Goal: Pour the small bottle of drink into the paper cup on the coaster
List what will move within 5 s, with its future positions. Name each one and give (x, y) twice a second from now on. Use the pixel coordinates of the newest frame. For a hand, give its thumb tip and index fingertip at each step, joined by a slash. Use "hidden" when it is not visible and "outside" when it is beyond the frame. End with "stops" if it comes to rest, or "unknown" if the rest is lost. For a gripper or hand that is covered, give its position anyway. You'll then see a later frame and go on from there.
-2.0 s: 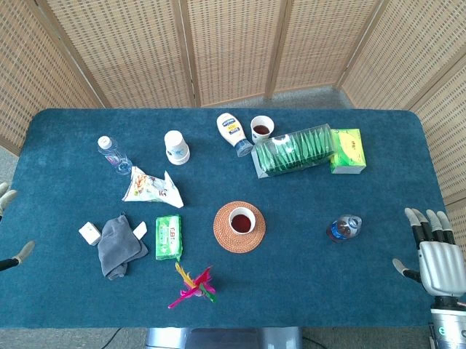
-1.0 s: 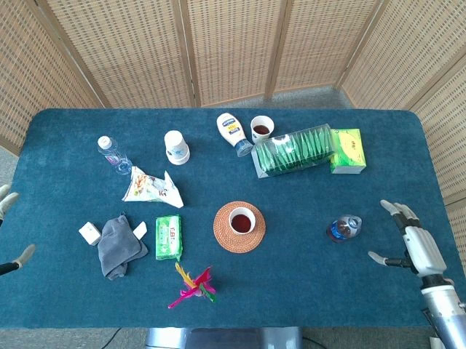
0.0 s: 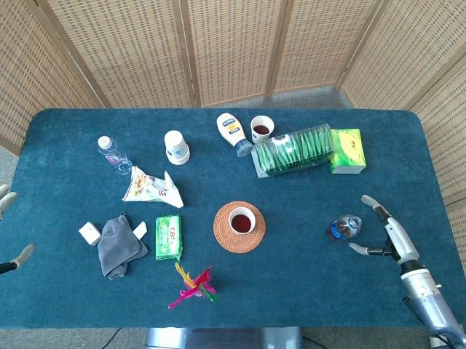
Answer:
small cola bottle with blue label: (344, 228) (344, 228) (344, 228) (341, 228) (342, 228) (344, 227) (344, 226) (314, 230) (290, 223) (280, 220) (274, 217)
left robot hand: (33, 245)/(17, 193) (33, 245)/(17, 193) (35, 246)/(20, 194) (37, 246)/(23, 194) stops
right robot hand: (349, 244)/(362, 198) (344, 244)/(355, 200) (336, 246)/(344, 204) (329, 242)/(337, 200) (327, 240)/(337, 199) (332, 230)/(334, 208) (333, 227)/(332, 218) (301, 237)/(299, 222) (277, 231)/(275, 216) (269, 230)/(266, 212) (264, 226)/(260, 209)

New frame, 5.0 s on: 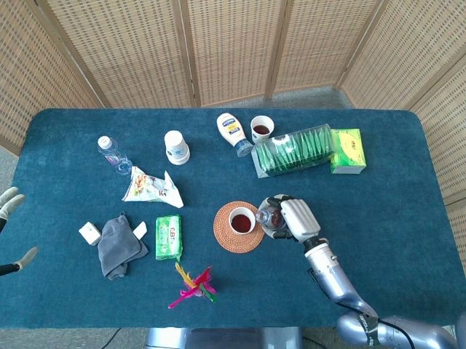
small cola bottle with blue label: (274, 217) (269, 216) (272, 211) (277, 206) (279, 204) (278, 203) stops
right robot hand: (264, 226)/(260, 209) (259, 225)/(255, 206) (263, 219)/(258, 203) (266, 215)/(260, 200) (267, 213)/(260, 198) (266, 213)/(259, 198) (265, 212)/(257, 199) stops

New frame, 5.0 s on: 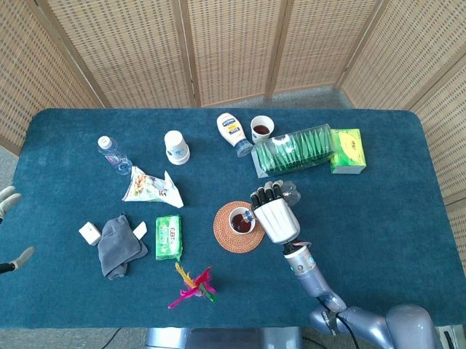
small cola bottle with blue label: (275, 202) (275, 204) (277, 204) (284, 204) (317, 193) (355, 190) (366, 197) (372, 203) (374, 207) stops
left robot hand: (34, 247)/(20, 194) (36, 248)/(24, 195) (38, 250)/(28, 197) (39, 252)/(30, 198) (41, 253)/(34, 200) (47, 257)/(42, 204) (51, 260)/(48, 207) (52, 259)/(51, 207) (53, 259)/(52, 207) stops
right robot hand: (263, 212)/(254, 198) (263, 213)/(255, 200) (266, 213)/(260, 198) (274, 212)/(272, 193) (304, 199)/(307, 181) (341, 188)/(347, 175) (354, 194)/(358, 186) (361, 199)/(364, 193) (363, 202)/(365, 197) (363, 204)/(366, 199) (362, 207)/(375, 190)

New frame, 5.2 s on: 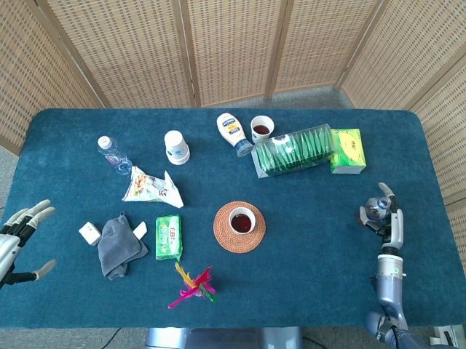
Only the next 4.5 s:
left robot hand: (55, 260)/(55, 208) (56, 261)/(56, 209) (55, 262)/(55, 209) (53, 262)/(52, 209) (51, 263)/(50, 210) (52, 263)/(52, 210) (52, 262)/(49, 210) (45, 260)/(36, 209) (40, 259)/(30, 208) (39, 259)/(29, 208)
right robot hand: (361, 208)/(380, 185) (350, 216)/(376, 186) (351, 216)/(379, 185) (359, 216)/(390, 183) (362, 215)/(397, 176) (358, 219)/(388, 171) (361, 233)/(377, 182) (371, 243)/(380, 194) stops

